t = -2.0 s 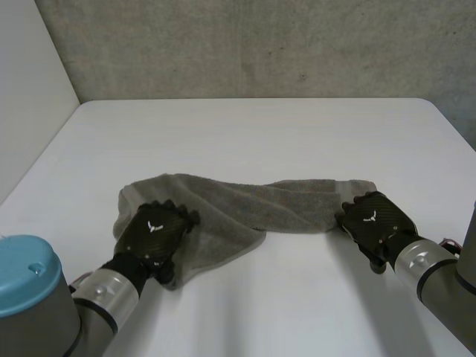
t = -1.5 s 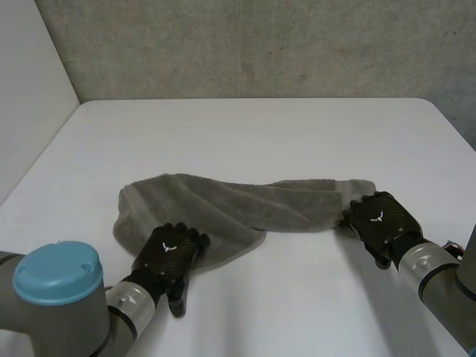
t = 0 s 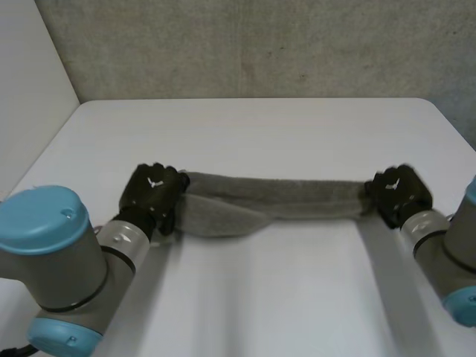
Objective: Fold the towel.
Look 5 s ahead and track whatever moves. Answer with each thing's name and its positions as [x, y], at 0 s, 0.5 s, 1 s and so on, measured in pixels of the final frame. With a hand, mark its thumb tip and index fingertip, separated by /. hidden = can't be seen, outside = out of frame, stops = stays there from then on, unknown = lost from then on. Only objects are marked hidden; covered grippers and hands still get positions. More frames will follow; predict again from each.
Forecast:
grey towel: [249, 205] [255, 218] [262, 232] [262, 232] [262, 232] [248, 225] [245, 194] [241, 162] [239, 143] [246, 172] [249, 125]
left robot hand: [167, 231]/[183, 190] [154, 214]/[166, 184] [142, 198]/[149, 178] [137, 196]/[144, 177] [140, 200]/[147, 181] [136, 202]/[144, 183] [139, 171]/[146, 152] [141, 139]/[149, 120] [136, 126]/[145, 105] [101, 151]/[115, 119] [92, 76]/[104, 46]
right robot hand: [388, 222]/[370, 193] [384, 209]/[365, 171] [379, 196]/[360, 148] [363, 287]/[325, 222] [327, 278]/[296, 231] [349, 249]/[327, 212] [350, 211]/[330, 179] [351, 172]/[334, 146] [360, 146]/[342, 121] [395, 157]/[369, 125] [417, 68]/[394, 50]

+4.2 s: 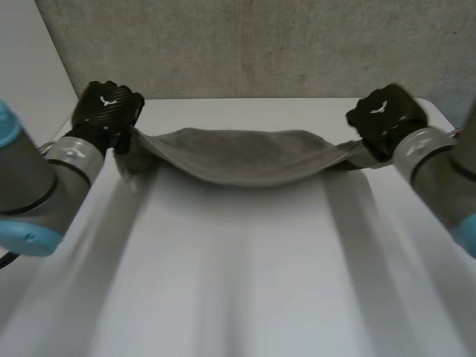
grey towel: [242, 155] [249, 183] [249, 86] [253, 130] [257, 175] [268, 200] [272, 228] [269, 231] [269, 231] [269, 231] [266, 186]
left robot hand: [122, 150]/[134, 125] [86, 151]/[102, 115] [95, 26]/[106, 0] [90, 107]/[105, 76] [86, 189]/[104, 152] [92, 197]/[116, 158] [113, 228]/[139, 188] [125, 236]/[148, 194] [132, 232]/[151, 202] [139, 229]/[153, 209] [100, 164]/[117, 137]
right robot hand: [377, 156]/[355, 126] [407, 158]/[378, 124] [424, 7]/[405, 0] [433, 103]/[406, 76] [442, 199]/[407, 152] [453, 179]/[424, 139] [429, 208]/[402, 172] [423, 226]/[397, 190] [420, 230]/[395, 195] [418, 234]/[393, 201] [445, 172]/[417, 133]

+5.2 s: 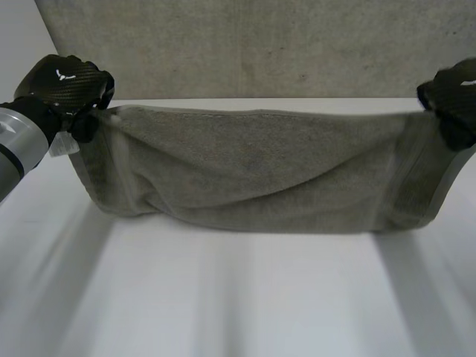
grey towel: [264, 168] [262, 140] [261, 112] [265, 168] [266, 195] [263, 200] [262, 200] [262, 200] [293, 204] [331, 210] [281, 212]
left robot hand: [84, 138]/[102, 108] [109, 94]/[121, 71] [113, 99]/[124, 76] [90, 156]/[107, 127] [114, 175]/[129, 149] [136, 170]/[154, 127] [123, 151]/[142, 89] [121, 187]/[143, 126] [126, 200]/[148, 139] [131, 205]/[153, 141] [143, 193]/[165, 123]
right robot hand: [455, 147]/[427, 106] [410, 88]/[392, 59] [403, 108]/[384, 76] [423, 158]/[395, 123] [403, 176]/[381, 147] [379, 171]/[360, 132] [403, 169]/[380, 112] [412, 215]/[387, 159] [441, 210]/[427, 170] [475, 190]/[475, 167] [222, 214]/[207, 187]

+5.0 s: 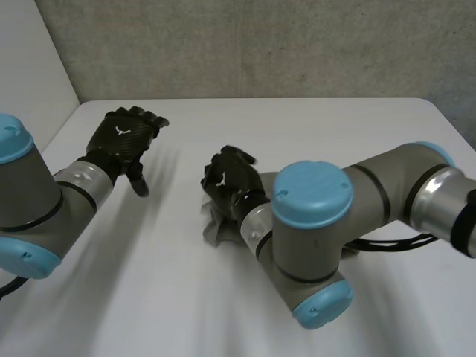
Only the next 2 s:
grey towel: [281, 212] [278, 211] [278, 211] [277, 208] [272, 205]
left robot hand: [143, 193]/[165, 123] [204, 198]/[237, 125] [215, 232]/[248, 167] [212, 225]/[242, 156] [208, 191]/[228, 115]
right robot hand: [222, 214]/[207, 187] [333, 228]/[303, 184] [356, 256]/[333, 220] [339, 242]/[320, 209] [266, 220]/[242, 184]

